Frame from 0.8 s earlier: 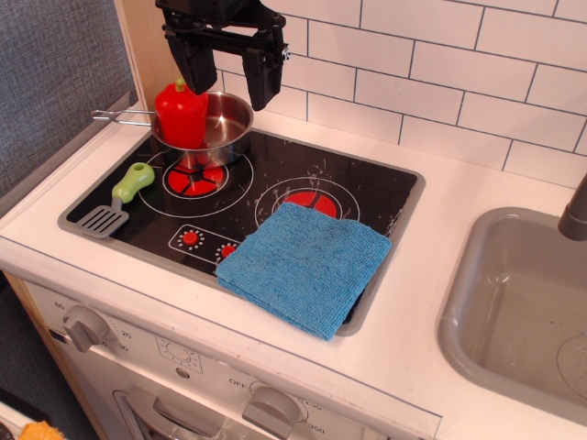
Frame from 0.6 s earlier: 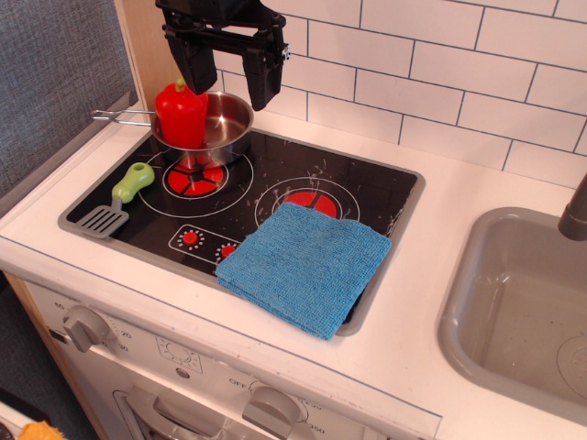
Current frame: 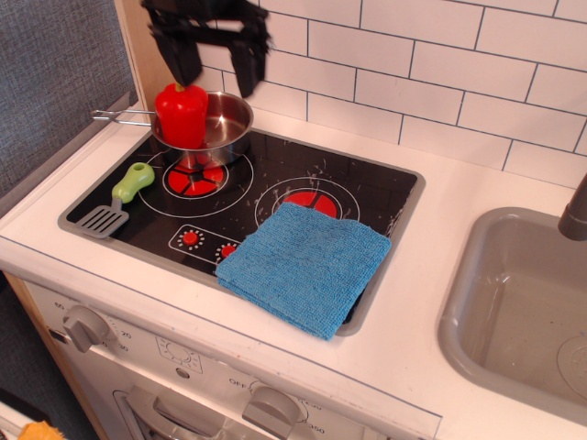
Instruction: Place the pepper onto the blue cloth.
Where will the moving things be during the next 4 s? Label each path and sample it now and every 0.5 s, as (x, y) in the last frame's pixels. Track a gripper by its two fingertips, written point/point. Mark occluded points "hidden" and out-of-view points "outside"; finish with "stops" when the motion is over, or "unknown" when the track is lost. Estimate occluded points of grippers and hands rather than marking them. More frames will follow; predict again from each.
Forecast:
red bell pepper: (182, 115) (182, 115) (184, 115) (186, 115) (233, 92) (270, 134) (286, 208) (295, 225) (293, 225)
black robot gripper: (188, 82)/(246, 96) (160, 56)/(210, 68) (167, 69)/(199, 77) (175, 82)/(188, 85) (221, 58)/(230, 61) (258, 98)/(267, 102) (279, 178)/(287, 181) (283, 178)/(298, 185) (254, 94)/(297, 118)

